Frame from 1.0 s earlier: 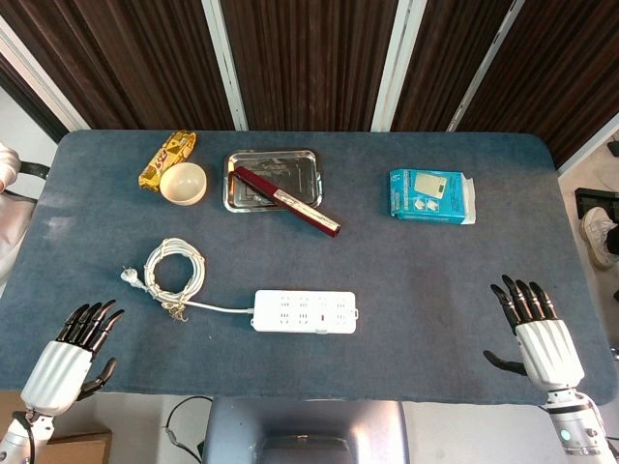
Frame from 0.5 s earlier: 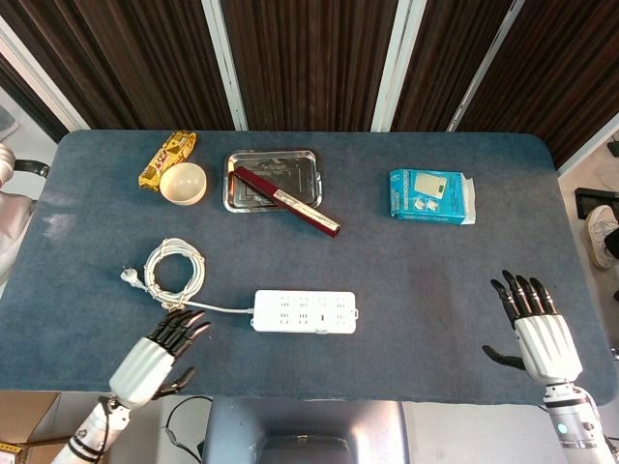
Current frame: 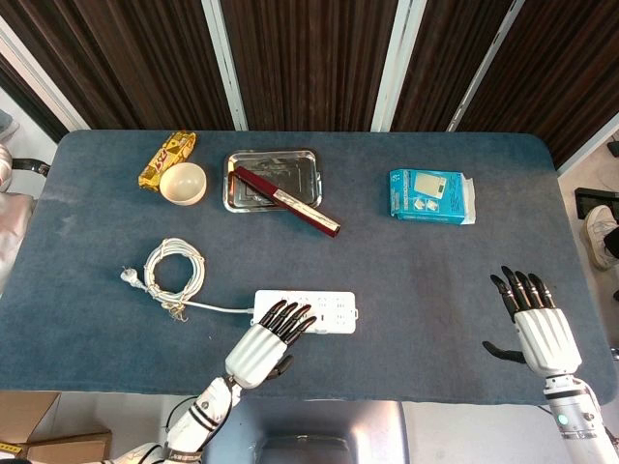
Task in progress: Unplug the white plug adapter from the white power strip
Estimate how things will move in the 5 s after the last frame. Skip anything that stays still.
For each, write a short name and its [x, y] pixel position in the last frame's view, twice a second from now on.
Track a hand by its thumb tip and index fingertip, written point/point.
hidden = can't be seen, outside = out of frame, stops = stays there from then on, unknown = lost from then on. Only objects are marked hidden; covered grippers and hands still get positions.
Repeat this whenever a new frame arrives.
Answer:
white plug adapter: [322, 315] [322, 315] hidden hidden hidden hidden hidden hidden hidden [288, 312] [206, 296]
white power strip: [305, 311] [305, 311] [305, 311] [305, 312] [303, 313] [299, 313] [295, 313] [289, 320] stops
left robot hand: [291, 358]/[316, 318] [314, 347]/[340, 310] [326, 339]/[351, 301] [329, 334]/[348, 301] [327, 334]/[340, 312] [322, 334]/[333, 312] [319, 334]/[330, 313] [317, 337]/[328, 317] [315, 336]/[325, 318] [295, 320]/[304, 301] [217, 307]/[224, 279]
right robot hand: [484, 342]/[490, 276] [492, 339]/[502, 271] [497, 339]/[509, 271] [495, 341]/[504, 273] [460, 344]/[456, 285] [392, 346]/[365, 310] [366, 356]/[337, 328] [357, 352]/[327, 324] [352, 352]/[323, 326] [359, 338]/[331, 309] [407, 329]/[380, 293]

